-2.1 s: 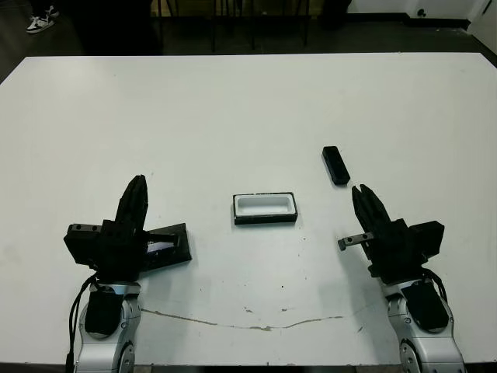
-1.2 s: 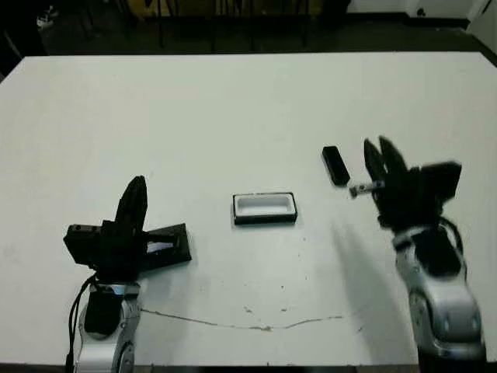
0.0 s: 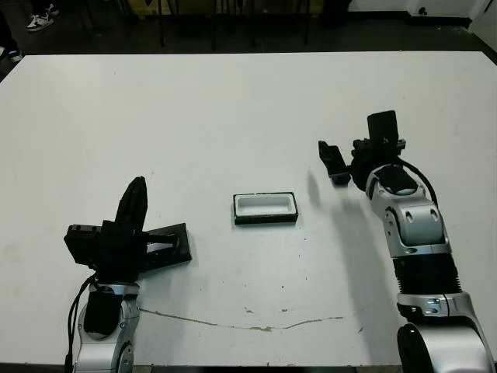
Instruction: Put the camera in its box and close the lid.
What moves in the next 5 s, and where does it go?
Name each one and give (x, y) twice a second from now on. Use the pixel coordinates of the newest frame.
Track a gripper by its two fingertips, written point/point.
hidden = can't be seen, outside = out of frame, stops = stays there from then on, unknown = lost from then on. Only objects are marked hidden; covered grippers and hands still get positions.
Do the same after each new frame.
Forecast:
small black camera: (336, 166) (336, 166) (336, 166) (337, 165) (342, 166) (329, 169) (301, 174) (277, 180) (274, 188) (272, 196) (273, 200)
right gripper: (319, 141)/(372, 130) (322, 150)/(369, 140) (324, 158)/(365, 150) (328, 166)/(361, 160) (337, 169)/(356, 166) (327, 175)/(341, 167) (305, 181)/(312, 166) (287, 187)/(287, 167) (283, 196)/(282, 175) (280, 204)/(278, 183) (280, 208)/(278, 187)

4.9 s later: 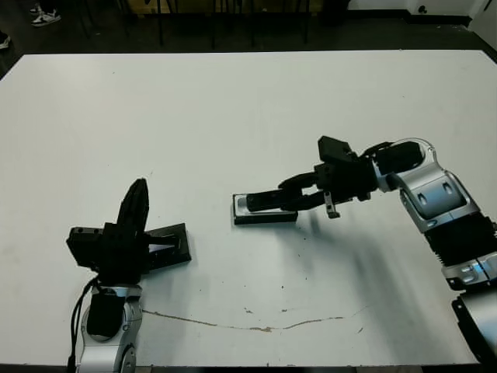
small black camera: (273, 200) (273, 203) (262, 204) stops
left gripper: (139, 179)/(145, 179) (140, 180)/(146, 180) (141, 180)/(148, 180) (141, 182)/(148, 182) (141, 182)/(148, 182) (133, 176)/(140, 177) (108, 160)/(118, 171) (144, 178)/(150, 221) (164, 200)/(164, 260) (162, 215)/(161, 272) (153, 224)/(157, 273)
right gripper: (280, 207)/(278, 186) (280, 210)/(277, 190) (269, 211)/(266, 192) (266, 211)/(264, 193) (287, 196)/(280, 159) (301, 157)/(325, 107) (332, 178)/(357, 156) (351, 172)/(361, 162) (375, 159)/(381, 154) (387, 152)/(394, 148) (389, 152)/(395, 148)

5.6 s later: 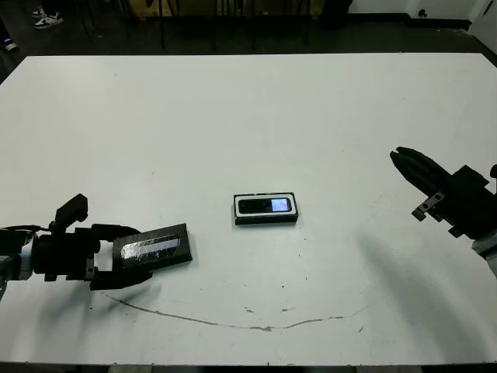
black box lid: (152, 249) (169, 216) (185, 182) (200, 166) (214, 178) (228, 189) (240, 196) (251, 200) (261, 204) (271, 207) (275, 208)
left gripper: (143, 235)/(152, 274) (157, 202)/(168, 239) (170, 170)/(184, 204) (185, 155)/(200, 185) (200, 167)/(215, 192) (215, 179)/(230, 199) (227, 185)/(241, 206) (237, 188)/(248, 212) (247, 191)/(256, 218) (258, 193)/(266, 220) (263, 192)/(269, 222)
right gripper: (390, 153)/(396, 148) (380, 157)/(386, 152) (371, 160)/(376, 156) (364, 163)/(369, 158) (360, 163)/(366, 158) (357, 164)/(362, 158) (356, 164)/(361, 159) (357, 165)/(362, 160) (357, 166)/(363, 161) (357, 169)/(362, 164) (355, 171)/(361, 165)

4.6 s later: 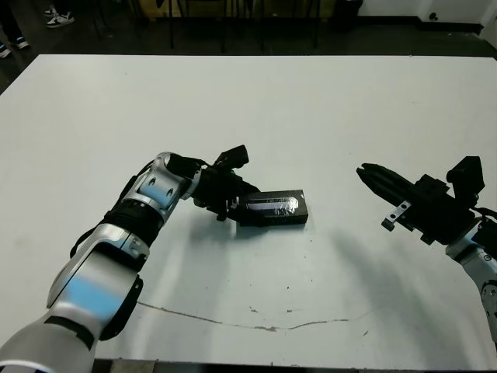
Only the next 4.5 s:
left gripper: (261, 193)/(268, 221) (264, 192)/(269, 222) (270, 190)/(270, 234) (215, 193)/(218, 240) (174, 144)/(204, 173) (196, 131)/(231, 143) (247, 165)/(264, 170) (274, 190)/(281, 190) (237, 179)/(244, 180) (189, 153)/(194, 153)

